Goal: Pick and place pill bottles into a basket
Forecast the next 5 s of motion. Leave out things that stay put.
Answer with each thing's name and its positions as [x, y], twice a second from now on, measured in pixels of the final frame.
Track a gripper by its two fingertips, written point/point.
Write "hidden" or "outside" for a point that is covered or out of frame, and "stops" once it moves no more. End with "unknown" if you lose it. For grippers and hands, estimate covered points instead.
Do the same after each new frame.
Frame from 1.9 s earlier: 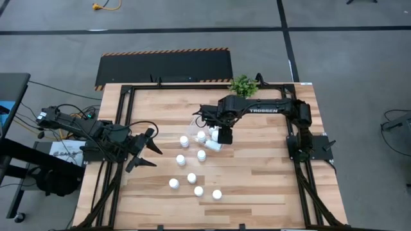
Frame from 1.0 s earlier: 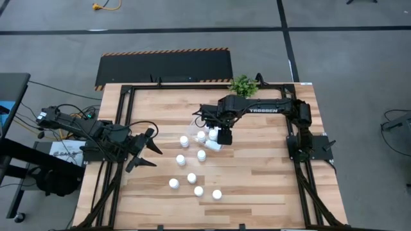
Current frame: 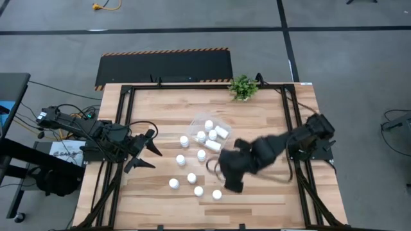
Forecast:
robot's right gripper: [228, 170]/[230, 164] [218, 202]/[219, 195] [215, 200]/[216, 188] [219, 198]/[218, 186] [219, 198]/[217, 186] [219, 198]/[216, 186] [219, 200]/[216, 188] [221, 202]/[217, 190] [218, 198]/[216, 189] [212, 187]/[211, 179] [208, 157]/[208, 149]

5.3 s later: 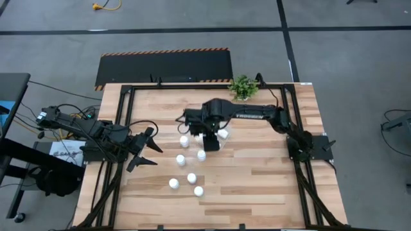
robot's left gripper: [163, 153]/[158, 164] [164, 148]/[161, 160] [165, 146]/[162, 157] [165, 145]/[162, 156] [165, 146]/[162, 156] [165, 146]/[162, 156] [165, 146]/[162, 156] [164, 149]/[161, 159] [169, 163]/[163, 173] [181, 161]/[177, 172] [172, 173]/[167, 184]
robot's right gripper: [208, 141]/[207, 133] [207, 125]/[205, 119] [203, 120]/[202, 113] [202, 123]/[200, 116] [202, 128]/[200, 121] [203, 129]/[200, 121] [205, 124]/[202, 116] [214, 114]/[216, 104] [229, 131]/[230, 120] [240, 148]/[239, 137] [245, 153]/[244, 143]

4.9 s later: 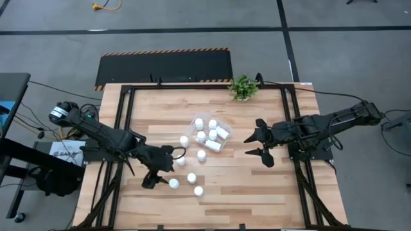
robot's left gripper: [174, 172]/[169, 183] [176, 174]/[171, 185] [175, 181]/[170, 192] [176, 179]/[172, 190] [176, 177]/[172, 188] stops
robot's right gripper: [245, 153]/[244, 143] [244, 148]/[244, 138] [246, 158]/[242, 148] [246, 164]/[241, 154] stops

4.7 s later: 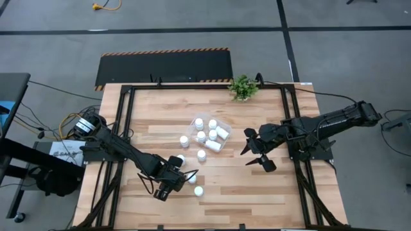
white pill bottle: hidden hidden hidden hidden hidden [192, 121] [194, 123] [194, 125] [196, 129] stops
robot's left gripper: [177, 180]/[174, 186] [176, 178]/[173, 185] [182, 160]/[179, 167] [190, 129]/[187, 135] [193, 115]/[190, 121] [196, 118]/[193, 124] [197, 121]/[194, 127] [197, 123]/[193, 129] [197, 125]/[194, 131] stops
robot's right gripper: [246, 165]/[241, 155] [245, 162]/[240, 152] [243, 157]/[239, 148] [240, 149]/[237, 140] [242, 149]/[237, 140] [241, 143]/[237, 134] stops

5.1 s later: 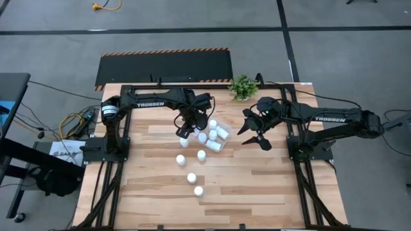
robot's left gripper: [198, 126]/[194, 132] [198, 126]/[194, 132] [192, 127]/[188, 133] [182, 149]/[177, 155] [187, 165]/[183, 172] [173, 165]/[169, 172] [166, 150]/[162, 158] [176, 147]/[172, 155] [181, 153]/[177, 159] [180, 152]/[175, 159] [183, 151]/[178, 160]

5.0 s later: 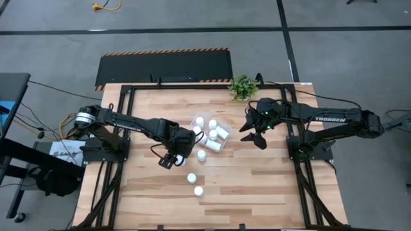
white pill bottle: [181, 160] [181, 160] [181, 160] [181, 160] [181, 160] [181, 160] [182, 161] [182, 162] [182, 162] [184, 160] [187, 154]
robot's left gripper: [183, 151]/[178, 160] [184, 152]/[178, 161] [183, 155]/[178, 164] [183, 155]/[178, 164] [183, 155]/[178, 164] [183, 156]/[178, 165] [182, 156]/[178, 165] [182, 157]/[179, 163] [181, 157]/[178, 163] [182, 155]/[179, 161] [187, 146]/[184, 152]
robot's right gripper: [240, 140]/[239, 132] [241, 141]/[240, 133] [243, 146]/[240, 137] [245, 153]/[240, 144] stops

